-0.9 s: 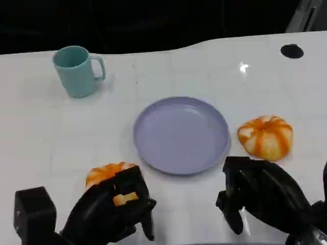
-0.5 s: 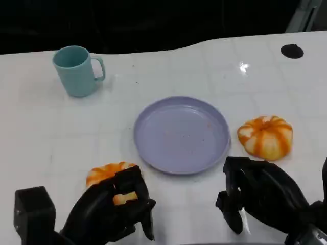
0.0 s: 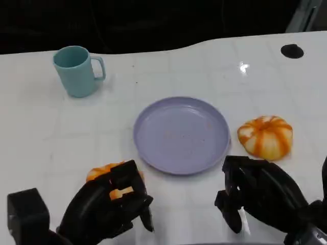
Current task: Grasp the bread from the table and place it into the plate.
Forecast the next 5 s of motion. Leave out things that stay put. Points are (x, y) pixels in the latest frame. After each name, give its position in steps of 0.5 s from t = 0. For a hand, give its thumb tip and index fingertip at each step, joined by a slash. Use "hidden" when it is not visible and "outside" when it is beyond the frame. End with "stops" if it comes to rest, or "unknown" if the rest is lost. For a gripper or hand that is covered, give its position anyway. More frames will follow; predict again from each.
orange-striped bread bun: (115, 184) (115, 184) (115, 184) (115, 185) (114, 181) (110, 171) (118, 145) (131, 121) (152, 122) (170, 126) (173, 135)
left robot hand: (152, 199)/(144, 197) (152, 205)/(143, 180) (139, 205)/(135, 174) (126, 205)/(127, 167) (116, 201)/(120, 163) (109, 192)/(113, 159) (118, 168)/(119, 136) (131, 146)/(132, 113) (144, 143)/(155, 112) (154, 143)/(174, 109) (152, 148)/(175, 106)
right robot hand: (217, 202)/(229, 199) (216, 204)/(229, 200) (216, 205)/(228, 201) (215, 206)/(228, 203) (215, 206)/(228, 203) (216, 205)/(229, 201) (217, 205)/(229, 202) (216, 206)/(229, 202) (215, 207)/(229, 203) (214, 207)/(228, 204) (214, 208)/(227, 205)

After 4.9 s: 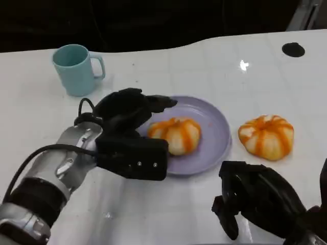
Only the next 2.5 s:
left robot hand: (151, 148)/(175, 103) (159, 150)/(172, 120) (167, 151)/(170, 137) (155, 182)/(153, 180) (154, 200)/(148, 199) (152, 198)/(145, 197)

